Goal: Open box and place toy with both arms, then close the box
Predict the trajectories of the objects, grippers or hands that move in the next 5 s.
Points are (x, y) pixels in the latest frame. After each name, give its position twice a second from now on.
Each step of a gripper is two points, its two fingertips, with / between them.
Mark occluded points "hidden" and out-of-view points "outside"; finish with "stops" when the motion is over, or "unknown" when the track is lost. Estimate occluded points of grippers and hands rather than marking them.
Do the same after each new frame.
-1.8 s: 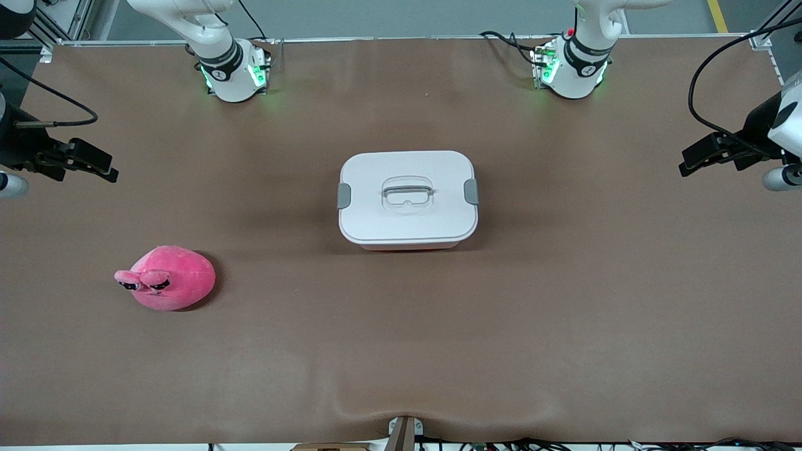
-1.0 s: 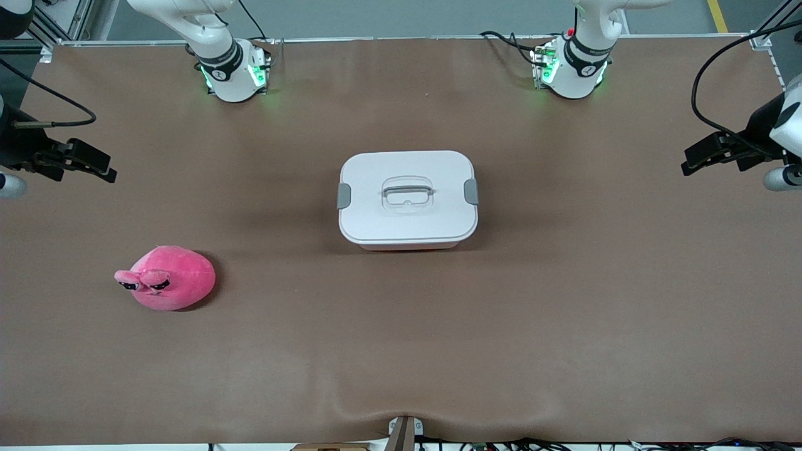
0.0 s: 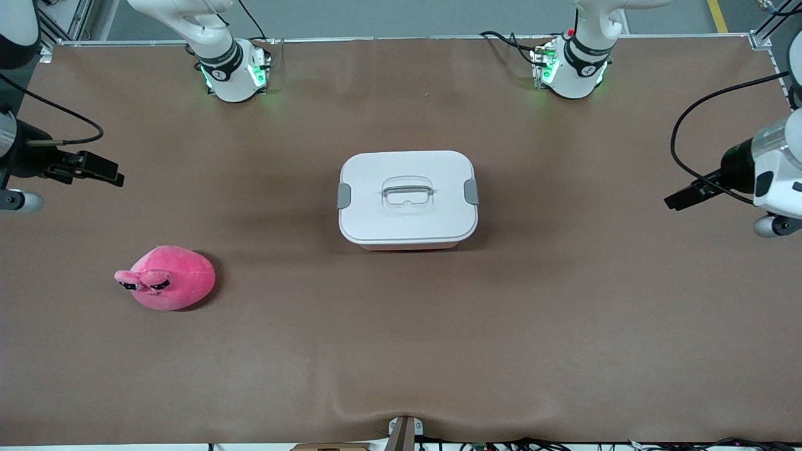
robot's left gripper: (669, 204)/(709, 182) (627, 213)/(664, 189) (589, 215)/(621, 185) (541, 215)/(568, 181) (502, 214)/(524, 179) (462, 215)/(477, 178) (435, 210)/(442, 173) (418, 206)/(421, 170) (408, 206)/(408, 171) (409, 203)/(410, 170) (409, 192)/(409, 181)
robot's right gripper: (75, 179)/(121, 182) (84, 191)/(128, 194) (118, 214)/(158, 218) (123, 252)/(163, 239) (137, 272)/(178, 250) (134, 282)/(173, 260) (135, 287)/(173, 265) (132, 287)/(170, 265) (143, 285)/(168, 270) (152, 279)/(158, 276) (153, 280)/(157, 277)

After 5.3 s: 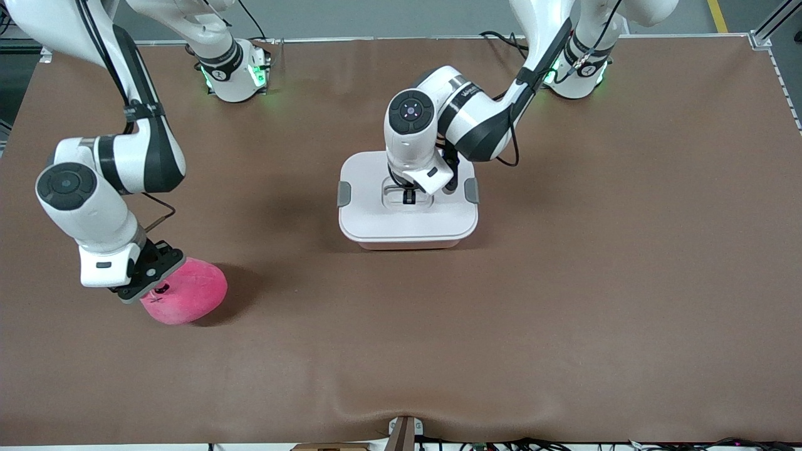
pink plush toy: (182, 289) (157, 294) (198, 273) (246, 244) (306, 198) (332, 189) (349, 190) (369, 191) (422, 202) stops
white box lid with handle: (407, 195) (406, 193) (410, 193) (433, 206) (468, 220) (506, 234) (531, 245) (551, 251) (559, 253) stops
robot's left gripper: (409, 190)/(409, 188) (409, 188)/(409, 186) (413, 188)/(413, 186) (435, 201)/(435, 198) (472, 216)/(472, 213) (510, 231)/(510, 228) (537, 242)/(537, 238) (558, 248)/(558, 245) (566, 250)/(566, 247) stops
robot's right gripper: (151, 284)/(155, 281) (133, 286)/(137, 282) (184, 259)/(185, 254) (244, 226)/(243, 222) (316, 170)/(314, 167) (341, 167)/(338, 163) (364, 162)/(361, 159) (381, 166)/(367, 149) (384, 169)/(360, 141) (375, 173)/(354, 142) (320, 208)/(312, 172)

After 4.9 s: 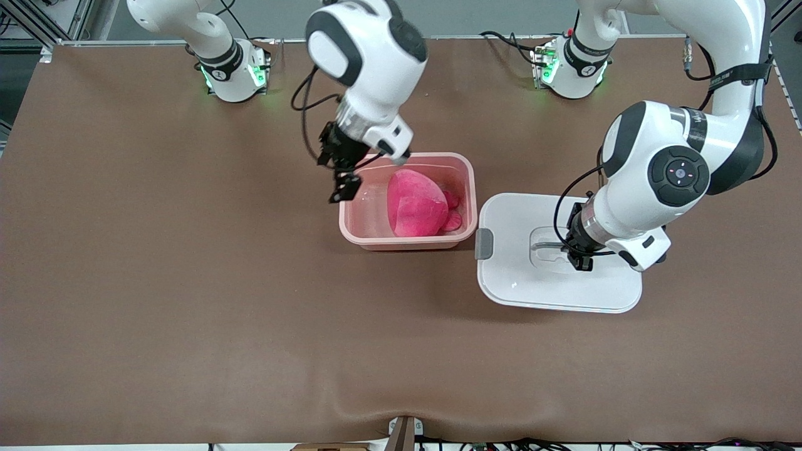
white box lid with handle: (559, 253) (551, 250) (509, 235) (479, 226) (448, 216) (431, 210) (422, 206) (413, 202) (411, 201) stops
robot's left gripper: (566, 250)/(565, 246) (556, 247)/(556, 244) (513, 231)/(513, 228) (480, 217)/(480, 214) (448, 209)/(448, 207) (429, 203)/(429, 200) (416, 200)/(416, 197) (414, 195)/(413, 193) stops
robot's right gripper: (334, 200)/(323, 164) (240, 244)/(253, 206) (132, 279)/(174, 252) (96, 278)/(143, 264) (92, 266)/(136, 259) (76, 232)/(123, 227) (68, 198)/(115, 196) (53, 170)/(103, 167) stops

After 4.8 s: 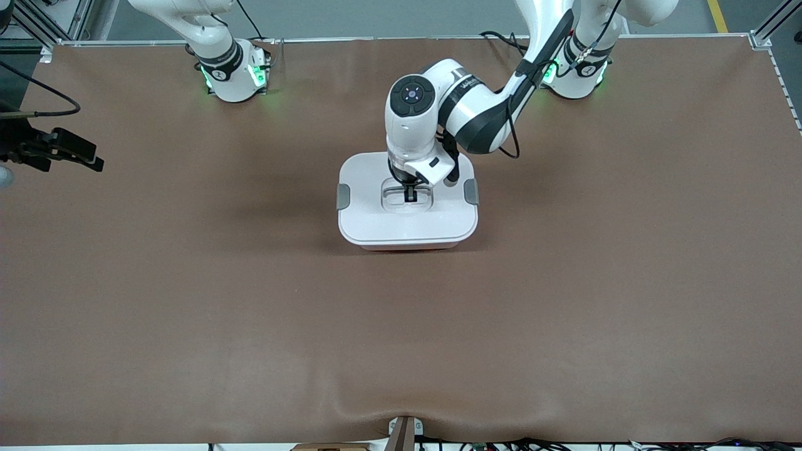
robot's left gripper: (409, 192)/(408, 190) (409, 193)/(408, 190) (408, 196)/(407, 189) (409, 199)/(409, 167) (435, 219)/(437, 182) (480, 243)/(485, 204) (527, 262)/(536, 222) (580, 277)/(593, 238) (634, 284)/(654, 249) (669, 251)/(705, 228) (692, 198)/(740, 186)
robot's right gripper: (52, 167)/(101, 167) (54, 168)/(103, 167) (61, 169)/(109, 168) (67, 169)/(114, 168) (68, 170)/(115, 169) (68, 171)/(115, 171) (68, 172)/(115, 171) (69, 172)/(115, 171) (69, 172)/(116, 171) (72, 177)/(118, 176) (73, 179)/(119, 178)

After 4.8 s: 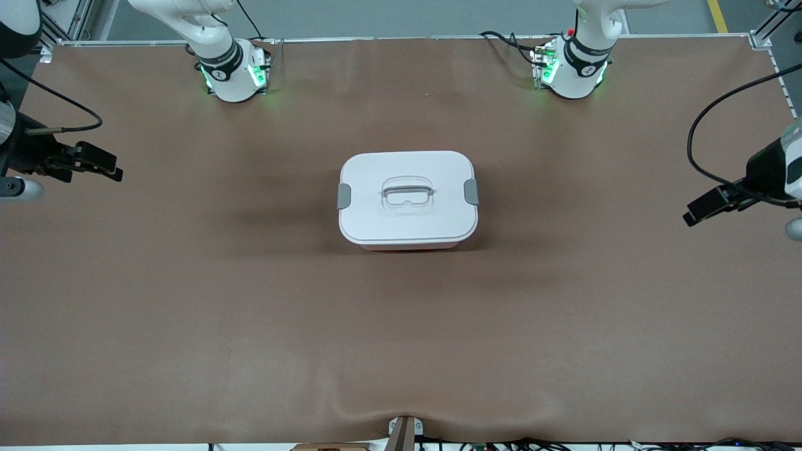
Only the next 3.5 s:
robot's left gripper: (689, 222)/(734, 208) (694, 163)/(746, 155) (696, 133)/(749, 127) (700, 136)/(755, 134) (700, 136)/(754, 135) (699, 137)/(754, 136) (695, 143)/(749, 141) (692, 145)/(746, 143)
robot's right gripper: (73, 178)/(120, 177) (72, 180)/(119, 179) (73, 180)/(120, 179) (75, 185)/(122, 184) (75, 191)/(121, 191) stops

